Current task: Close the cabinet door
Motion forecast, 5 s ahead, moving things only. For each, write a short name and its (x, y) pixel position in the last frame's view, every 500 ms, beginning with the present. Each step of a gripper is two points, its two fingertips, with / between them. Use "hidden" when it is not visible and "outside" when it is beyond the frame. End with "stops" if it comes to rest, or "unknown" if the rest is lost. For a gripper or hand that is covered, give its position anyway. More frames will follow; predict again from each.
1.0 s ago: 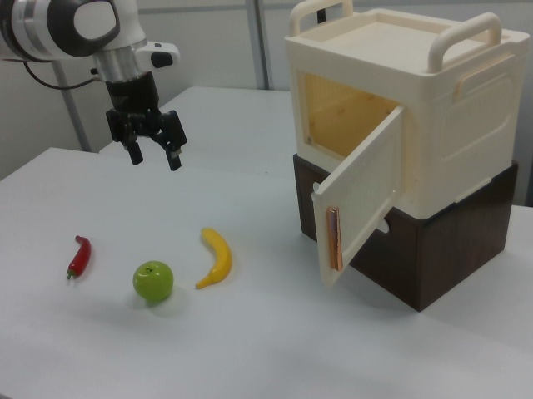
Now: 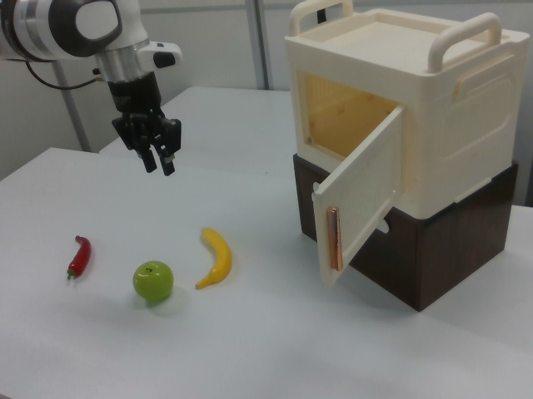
cream cabinet door with copper handle: (360, 194) (360, 194) (360, 194) (360, 194) (360, 194) (358, 191) (346, 174) (333, 156) (327, 143) (336, 139) (344, 136)
gripper: (170, 173)/(153, 170) (167, 173)/(166, 173) (212, 151)/(212, 150) (287, 125)/(287, 124) (359, 122)/(358, 122) (385, 164)/(384, 164) (349, 160)/(349, 160) (312, 147)/(311, 147) (331, 118)/(330, 118) (337, 113)/(337, 113) (333, 108)/(333, 108)

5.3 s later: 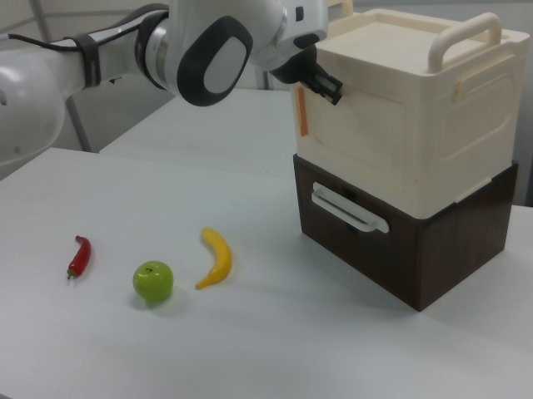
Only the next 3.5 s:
gripper: (338, 99)/(338, 98) (339, 99)/(339, 99) (341, 99)/(340, 99) (341, 100)/(340, 100) (344, 96)/(342, 95) (341, 100)/(339, 99) (269, 139)/(268, 138) (186, 157)/(184, 157)

